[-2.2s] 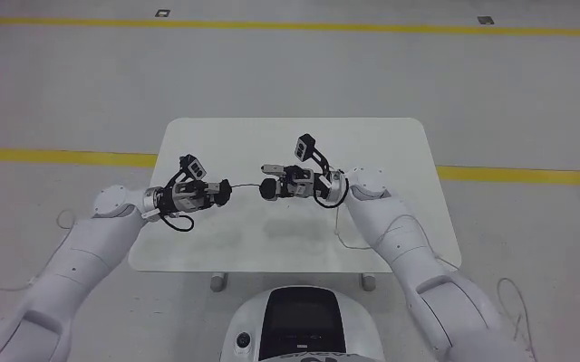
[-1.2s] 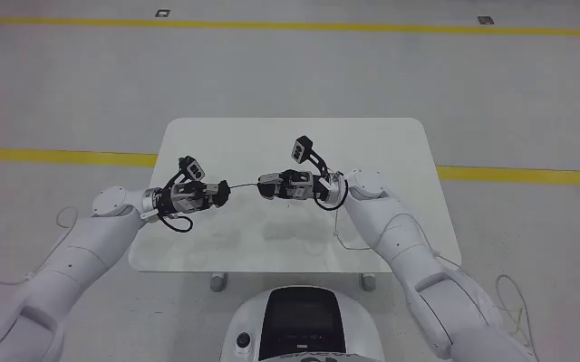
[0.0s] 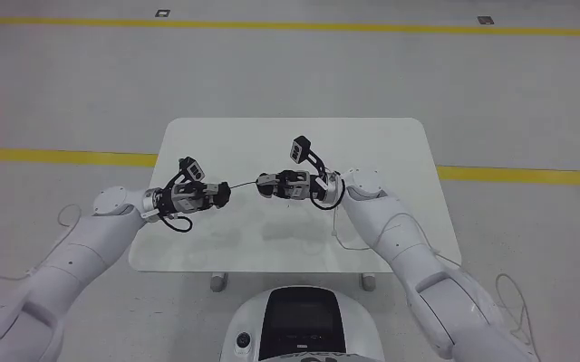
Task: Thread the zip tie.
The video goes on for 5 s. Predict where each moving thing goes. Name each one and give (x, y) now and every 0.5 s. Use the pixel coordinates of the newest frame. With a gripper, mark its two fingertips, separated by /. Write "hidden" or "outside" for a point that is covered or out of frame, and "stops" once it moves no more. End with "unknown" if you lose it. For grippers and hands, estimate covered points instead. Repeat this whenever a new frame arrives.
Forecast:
black zip tie: (241, 185) (240, 186) (238, 186) (234, 188) stops
robot's left gripper: (230, 190)/(229, 190) (232, 206)/(213, 173) (236, 212)/(217, 178) (244, 213)/(225, 180) (244, 205)/(224, 175) (245, 204)/(228, 176) (245, 196)/(240, 185) (246, 195)/(242, 186) (246, 191)/(243, 184) (245, 190)/(243, 186) (245, 191)/(244, 188)
robot's right gripper: (256, 181)/(256, 181) (254, 181)/(254, 182) (255, 180)/(255, 181) (249, 183)/(249, 183) (246, 185)/(246, 185) (244, 189)/(244, 189) (247, 191)/(247, 191) (250, 183)/(250, 183) (249, 183)/(249, 184) (248, 188)/(248, 188) (247, 190)/(247, 190)

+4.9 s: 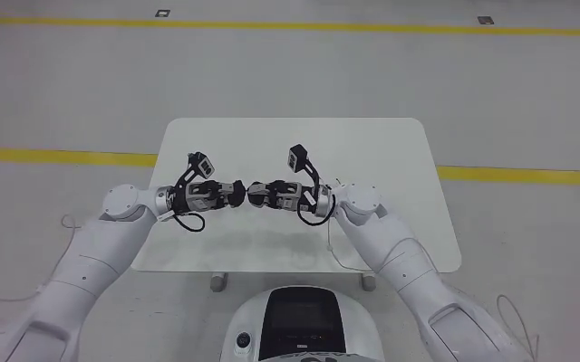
robot's right gripper: (247, 190)/(247, 190) (247, 190)/(247, 191) (260, 173)/(258, 190) (271, 164)/(265, 198) (271, 164)/(265, 198) (271, 164)/(265, 198) (271, 164)/(265, 198) (271, 164)/(265, 198) (277, 171)/(285, 202) (283, 169)/(299, 196) (290, 181)/(317, 202)

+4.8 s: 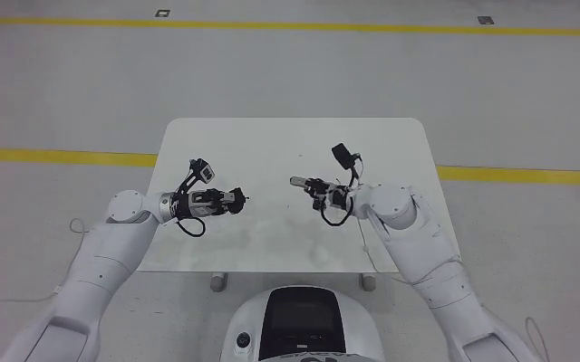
robot's right gripper: (290, 178)/(316, 200) (290, 181)/(318, 202) (305, 187)/(341, 200) (305, 188)/(344, 196) (307, 186)/(349, 192) (310, 192)/(352, 196) (311, 193)/(353, 196) (320, 198)/(342, 200) (324, 199)/(338, 200) (323, 202)/(337, 203) (322, 203)/(334, 204)

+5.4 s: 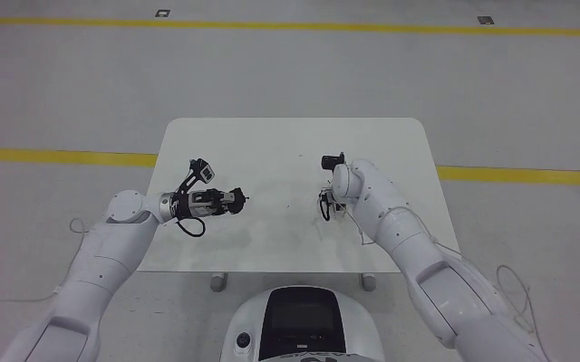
black zip tie: (334, 196) (332, 196) (331, 195) (326, 193) (320, 191) (315, 190) (303, 163) (298, 153) (292, 154) (285, 160) (280, 168)
robot's right gripper: (326, 202)/(335, 202) (327, 204)/(334, 204) (330, 201)/(331, 201) (330, 201)/(330, 201) (324, 201)/(324, 201) (313, 192)/(313, 192) (299, 157)/(300, 157) (298, 151)/(298, 151) (289, 155)/(290, 155) (285, 159)/(285, 159) (282, 165)/(282, 165)

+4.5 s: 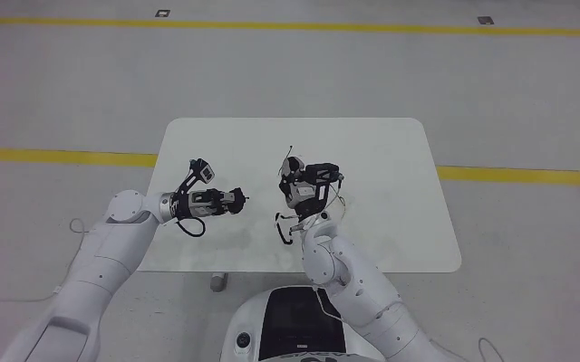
black zip tie: (230, 198) (230, 198) (230, 198) (230, 198) (230, 198) (230, 198) (230, 198) (230, 198) (230, 198) (229, 197) (222, 188)
black zip tie: (285, 160) (280, 168) (266, 175) (255, 182) (253, 185) (253, 185) (251, 189) (250, 193) (249, 196) (247, 193) (238, 177)
robot's left gripper: (244, 198)/(244, 198) (244, 198)/(244, 198) (244, 198)/(244, 198) (244, 198)/(244, 198) (244, 198)/(244, 198) (244, 198)/(244, 198) (244, 198)/(244, 198) (244, 198)/(244, 198) (244, 198)/(244, 198) (246, 197)/(245, 197) (232, 184)/(232, 184)
robot's right gripper: (285, 159)/(285, 159) (282, 165)/(282, 165) (260, 177)/(260, 177) (256, 179)/(256, 179) (254, 182)/(255, 182) (256, 183)/(256, 183) (254, 186)/(254, 186) (250, 188)/(251, 188) (248, 190)/(270, 186) (240, 198)/(289, 189) (236, 210)/(293, 182)

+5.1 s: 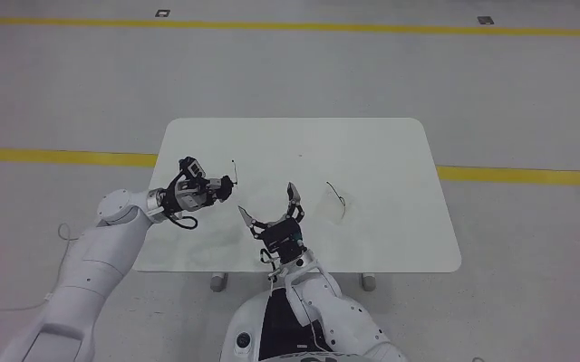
black zip tie: (236, 174) (234, 171) (232, 168) (231, 167) (233, 171) (235, 175) (237, 180) (238, 184) (241, 184) (245, 184) (249, 183)
robot's right gripper: (236, 209)/(293, 182) (234, 203)/(288, 172) (228, 205)/(281, 172) (229, 196)/(260, 175) (235, 189)/(247, 181) (236, 189)/(244, 182) (242, 186)/(243, 185) (250, 183)/(251, 182) (254, 182)/(255, 182) (258, 181)/(259, 181) (263, 180)/(263, 180)

